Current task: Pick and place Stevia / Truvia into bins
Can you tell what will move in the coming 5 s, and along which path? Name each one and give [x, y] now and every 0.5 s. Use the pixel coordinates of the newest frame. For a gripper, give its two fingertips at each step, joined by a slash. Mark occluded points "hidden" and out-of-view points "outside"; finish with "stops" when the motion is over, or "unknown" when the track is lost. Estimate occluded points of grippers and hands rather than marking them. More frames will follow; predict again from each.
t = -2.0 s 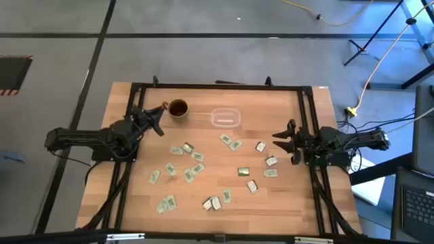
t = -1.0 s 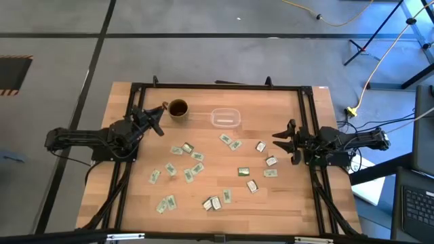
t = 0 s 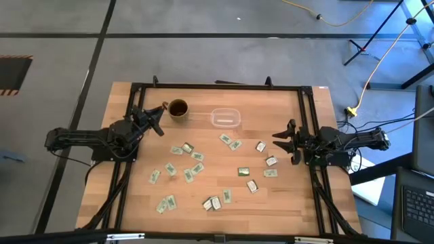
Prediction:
robot's right gripper: [273, 142]/[272, 136] [273, 142]/[272, 136] [273, 141]/[272, 135] [270, 135]/[271, 129] [249, 138]/[249, 131] [225, 149]/[225, 143] [222, 143]/[223, 138] [224, 143]/[224, 139] stops

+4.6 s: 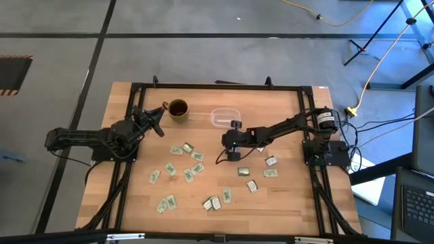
robot's right gripper: [225, 143]/[226, 139] [226, 142]/[226, 142] [226, 143]/[227, 142] [226, 144]/[227, 142] [226, 142]/[226, 142] [224, 133]/[224, 133] [227, 120]/[227, 120] [228, 120]/[228, 120] [227, 121]/[228, 119] [233, 133]/[233, 129] [235, 143]/[236, 141]

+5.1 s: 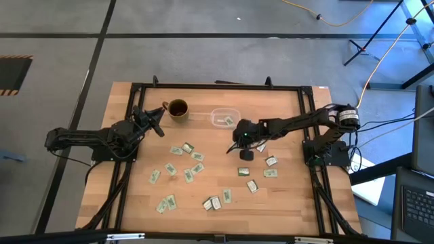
pale green sweetener packet: hidden hidden hidden [232, 142] hidden hidden hidden hidden [231, 121] stops
robot's right gripper: [235, 145]/[235, 143] [235, 148]/[235, 145] [235, 147]/[235, 147] [228, 140]/[228, 140] [229, 118]/[229, 118] [230, 117]/[230, 117] [229, 118]/[229, 117] [229, 119]/[230, 116] [251, 139]/[252, 136] [260, 147]/[261, 144] [259, 148]/[260, 147]

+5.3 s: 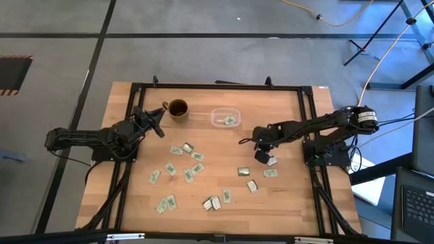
white and green sweetener packet: hidden [237, 126] [230, 121] hidden hidden [230, 121] stops
white and green sweetener packet: [271, 161] [271, 161] [271, 161] [271, 161] [271, 161] [271, 161] hidden hidden hidden hidden [235, 126]
robot's right gripper: [258, 147]/[258, 147] [235, 127]/[235, 127] [231, 115]/[231, 114] [230, 118]/[230, 118] [230, 119]/[231, 116] [260, 146]/[261, 143] [270, 162]/[272, 159] [271, 164]/[273, 161] [272, 163]/[272, 162] [256, 150]/[256, 149] [233, 117]/[233, 116]

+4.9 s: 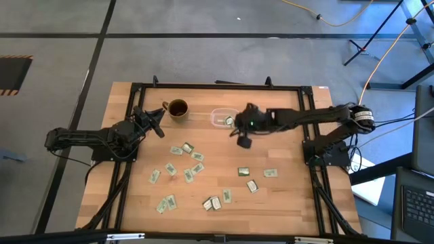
robot's right gripper: [235, 125]/[235, 124] [230, 118]/[230, 117] [230, 118]/[230, 118] [229, 119]/[231, 116] [259, 137]/[262, 134] [270, 165]/[273, 162] [269, 172]/[271, 170] [270, 172]/[271, 171] stops

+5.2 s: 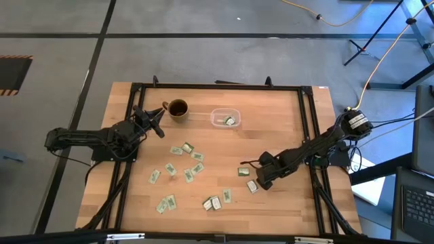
robot's left gripper: [163, 109]/[165, 110] [163, 109]/[165, 110] [163, 109]/[165, 110] [163, 109]/[165, 110] [163, 109]/[165, 110] [171, 118]/[172, 121] [180, 145]/[179, 151] [164, 168]/[165, 171] [155, 174]/[156, 177] [153, 174]/[154, 176] [159, 174]/[160, 174]
robot's right gripper: [269, 173]/[269, 173] [255, 155]/[255, 155] [232, 121]/[232, 121] [230, 121]/[230, 120] [230, 120]/[232, 116] [242, 125]/[245, 119] [248, 126]/[251, 120] [248, 125]/[251, 120] stops

